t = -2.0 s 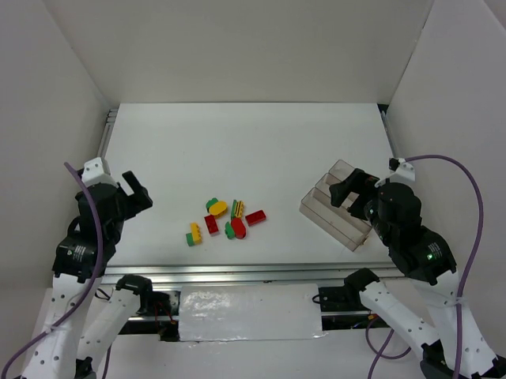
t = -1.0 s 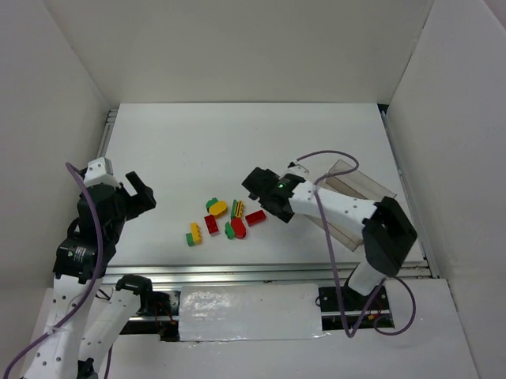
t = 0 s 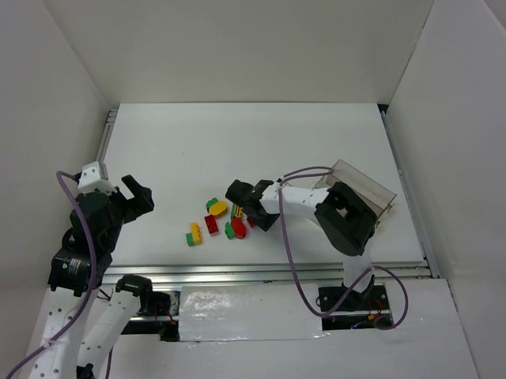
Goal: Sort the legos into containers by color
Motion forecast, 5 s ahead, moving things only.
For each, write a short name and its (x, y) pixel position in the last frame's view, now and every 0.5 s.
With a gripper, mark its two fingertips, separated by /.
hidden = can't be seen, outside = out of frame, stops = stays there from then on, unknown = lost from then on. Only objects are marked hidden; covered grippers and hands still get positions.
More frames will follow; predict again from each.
red rectangular brick: (256, 220) (270, 218) (303, 201) (322, 196) (325, 198) (323, 201) (312, 208) hidden hidden hidden hidden
robot's right gripper: (254, 214)/(266, 225) (261, 208)/(268, 215) (297, 178)/(307, 181) (321, 186)/(331, 186) (316, 191)/(326, 190) (312, 194)/(329, 193) (293, 191)/(319, 188) (209, 210)/(234, 200) (201, 224)/(220, 217) (207, 232)/(221, 226) (208, 231)/(217, 227)

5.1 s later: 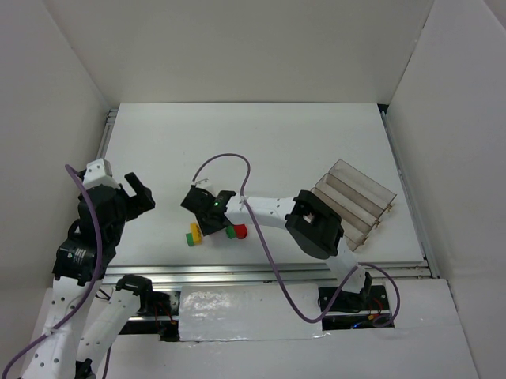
red rectangular brick: hidden (246, 200) (310, 178) hidden (331, 216) (336, 220) hidden (336, 220) stops
red oval brick: (239, 228) (239, 228) (239, 228) (239, 228) (239, 228) (239, 228) (239, 228) (239, 228) (239, 228) hidden (232, 216)
green leaf-shaped brick: (230, 231) (230, 231) (230, 231) (230, 231) (230, 231) (230, 231) (230, 231) hidden hidden hidden (222, 220)
robot's left gripper: (119, 200)/(148, 189) (118, 200)/(147, 189) (120, 200)/(149, 189) (120, 200)/(149, 189) (120, 200)/(149, 189) (121, 200)/(150, 189) (123, 200)/(152, 189) (124, 199)/(152, 189) (125, 199)/(154, 189) (189, 211)/(205, 207) (211, 214)/(221, 212)
robot's right gripper: (207, 231)/(216, 227) (243, 199)/(252, 195) (315, 193)/(324, 191) (327, 205)/(337, 203) (318, 207)/(343, 204) (268, 201)/(295, 197) (228, 230)/(252, 222) (224, 236)/(244, 229) (219, 243)/(236, 234) (220, 233)/(237, 221) (220, 230)/(237, 218)

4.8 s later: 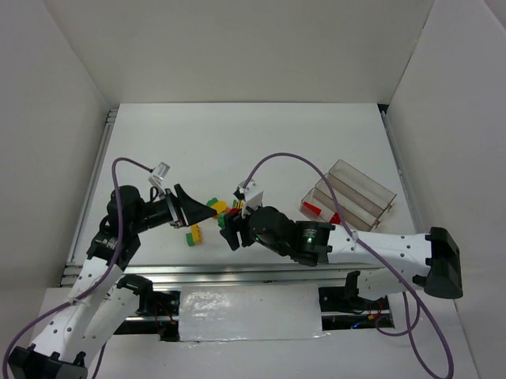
red oval brick: (233, 216) (230, 215) (229, 215) (232, 224) (227, 234) (226, 235) (274, 201) hidden hidden (329, 215) hidden
green leaf-shaped brick: (222, 220) hidden hidden (221, 228) (215, 236) (215, 237) (213, 237) (215, 230) (217, 225) (220, 221) (226, 216)
robot's left gripper: (205, 212)/(216, 210) (218, 218)/(227, 217) (223, 218)/(228, 218) (227, 222)/(229, 227) (223, 231)/(221, 240) (224, 232)/(222, 240) (220, 229)/(220, 239) (221, 220)/(225, 226) (220, 219)/(224, 223) (224, 210)/(228, 214) (231, 212)/(231, 216)
robot's right gripper: (221, 231)/(238, 219) (218, 229)/(235, 217) (212, 231)/(237, 215) (242, 242)/(254, 224) (227, 249)/(229, 237) (226, 244)/(226, 236) (274, 203)/(280, 200) (320, 198)/(330, 201) (315, 201)/(338, 207) (269, 210)/(281, 205) (226, 239)/(225, 227)

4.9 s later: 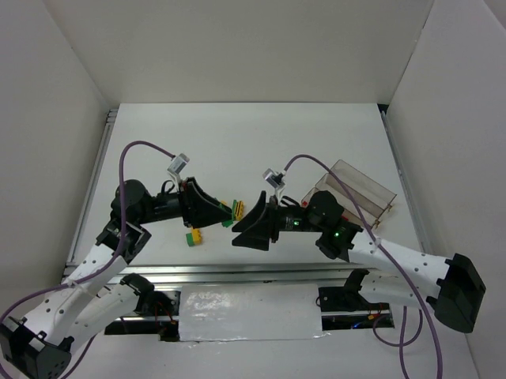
green leaf-shaped brick: (226, 216) (223, 217) (222, 216) (275, 188) hidden (329, 190) hidden (329, 187) stops
long yellow brick: (195, 232) (195, 232) (195, 232) (195, 232) (195, 232) (195, 232) (195, 232) (195, 232) (195, 232) (202, 232) (222, 228)
robot's left gripper: (230, 211)/(231, 215) (229, 213)/(229, 218) (226, 206)/(230, 216) (172, 183)/(196, 177) (164, 212)/(190, 206) (164, 213)/(190, 207) (168, 222)/(193, 215) (174, 233)/(196, 227) (179, 238)/(201, 231) (191, 236)/(204, 233) (219, 225)/(229, 230)
robot's right gripper: (232, 241)/(232, 228) (219, 231)/(219, 225) (218, 230)/(218, 224) (270, 196)/(278, 198) (324, 189)/(332, 194) (321, 185)/(339, 196) (282, 188)/(306, 193) (258, 205)/(284, 206) (256, 207)/(281, 207) (252, 214)/(276, 213) (232, 211)/(252, 213)

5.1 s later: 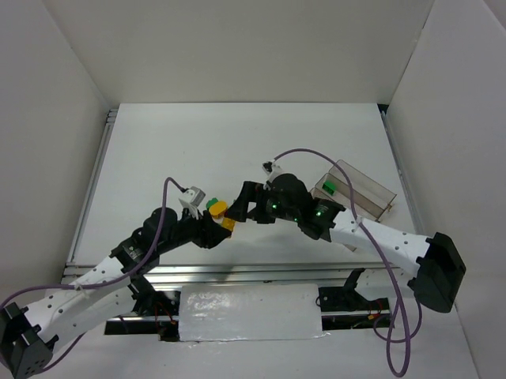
long yellow brick: (228, 227) (229, 227) (236, 230) (244, 235) (249, 239) (261, 235) (306, 194) (345, 178) (350, 178) (346, 180) (346, 180)
small green square brick: hidden hidden hidden (235, 241) (232, 241) (225, 234) (207, 212) (206, 219) (207, 221) (215, 227) (233, 241)
robot's left gripper: (221, 226)/(230, 231) (223, 227)/(232, 234) (219, 223)/(236, 236) (238, 239)/(241, 258) (238, 245)/(239, 254) (233, 241)/(235, 249) (205, 214)/(214, 218) (200, 219)/(209, 224) (203, 222)/(212, 228) (213, 224)/(221, 230) (237, 242)/(236, 252)
robot's right gripper: (226, 213)/(246, 215) (221, 225)/(228, 225) (222, 227)/(228, 224) (237, 236)/(237, 227) (235, 242)/(234, 234) (249, 245)/(247, 237) (300, 186)/(307, 188) (353, 161)/(360, 168) (352, 162)/(365, 175) (324, 156)/(343, 171) (255, 229)/(253, 212)

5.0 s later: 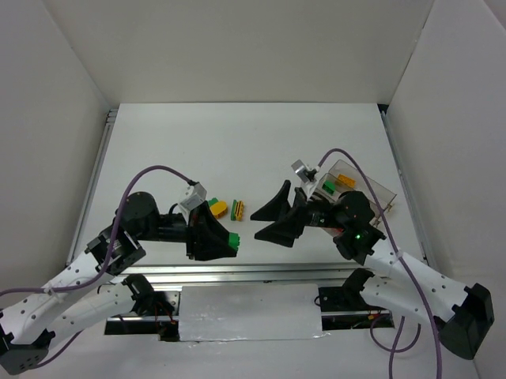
small green square brick: (233, 242) (235, 242) (233, 241) (231, 227) hidden hidden hidden hidden hidden hidden (337, 201)
yellow black-striped brick with green plate: (237, 210) (237, 210) (237, 210) (237, 210) (237, 210) (237, 210) (237, 210) (237, 210) (238, 210) (240, 215) (235, 225)
robot's left gripper: (237, 242)/(236, 252) (239, 243)/(238, 253) (239, 243)/(238, 253) (231, 224)/(240, 243) (190, 213)/(217, 215) (187, 219)/(214, 220) (188, 218)/(215, 216) (166, 216)/(193, 209) (164, 220)/(191, 215) (167, 220)/(195, 215) (188, 220)/(212, 215)
robot's right gripper: (254, 233)/(250, 216) (240, 246)/(236, 231) (231, 244)/(229, 234) (235, 222)/(238, 214) (319, 180)/(327, 184) (341, 178)/(358, 191) (292, 179)/(316, 187) (227, 201)/(253, 201) (230, 205)/(251, 205) (238, 211)/(247, 211) (231, 229)/(240, 223)

